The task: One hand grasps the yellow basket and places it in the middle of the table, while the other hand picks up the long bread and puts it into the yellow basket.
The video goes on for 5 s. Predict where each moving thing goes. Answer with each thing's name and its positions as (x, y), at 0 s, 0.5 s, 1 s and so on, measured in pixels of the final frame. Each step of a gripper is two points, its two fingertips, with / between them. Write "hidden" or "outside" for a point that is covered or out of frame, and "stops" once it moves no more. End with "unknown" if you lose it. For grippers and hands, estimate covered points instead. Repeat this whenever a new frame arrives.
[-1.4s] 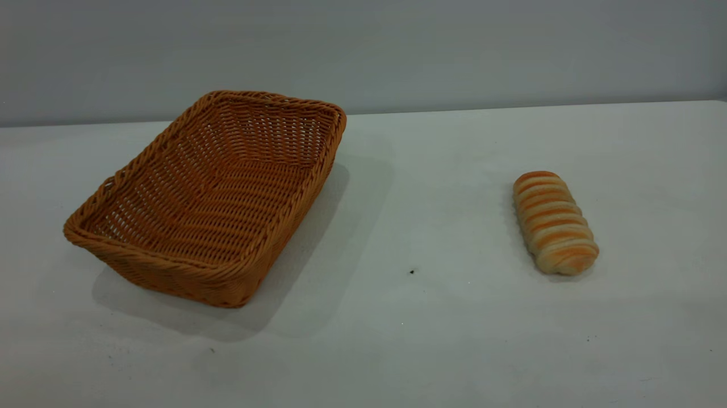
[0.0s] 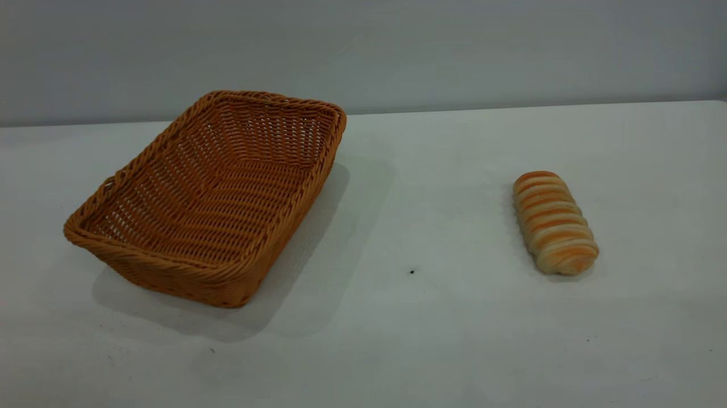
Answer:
yellow-brown wicker basket: (209, 196) (209, 196) (209, 196) (209, 196) (222, 196) (253, 196) (285, 195) (323, 201) (333, 205) stops
long ridged bread: (556, 222) (556, 222) (556, 222) (556, 222) (556, 222) (556, 222) (556, 222) (556, 222) (556, 222) (561, 218) (495, 216)
robot's left gripper: outside outside (33, 246)/(87, 202) (124, 278)/(167, 235) (166, 310)/(194, 279) (186, 275)/(192, 268) (170, 213)/(178, 210) (220, 233)/(227, 231) (195, 223)/(241, 214) (133, 53)/(181, 43) outside
robot's right gripper: outside outside outside (700, 21)/outside (693, 27)/outside (689, 32)/outside (684, 53)/outside (605, 112)/(650, 110) (556, 196)/(593, 193) (559, 233)/(566, 231) (553, 93)/(556, 93)

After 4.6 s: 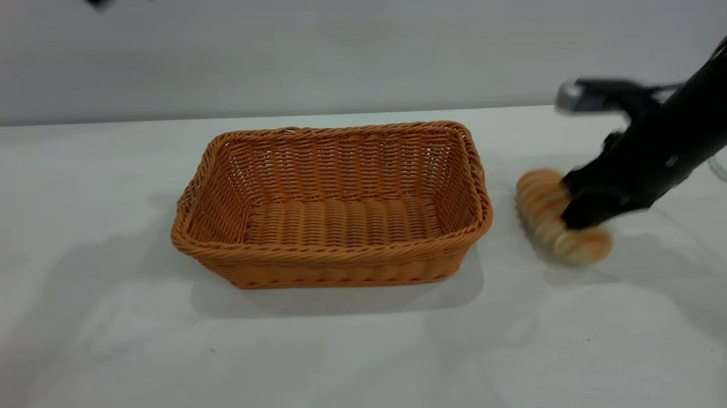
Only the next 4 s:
long ridged bread: (562, 216) (478, 216) (393, 216) (407, 210) stops
robot's left gripper: (108, 6)/outside outside outside outside outside outside outside outside outside
robot's right gripper: (569, 223)/(572, 222) (494, 102)/(497, 102) (338, 194)/(373, 178) (503, 71)/(542, 65) outside outside outside outside outside

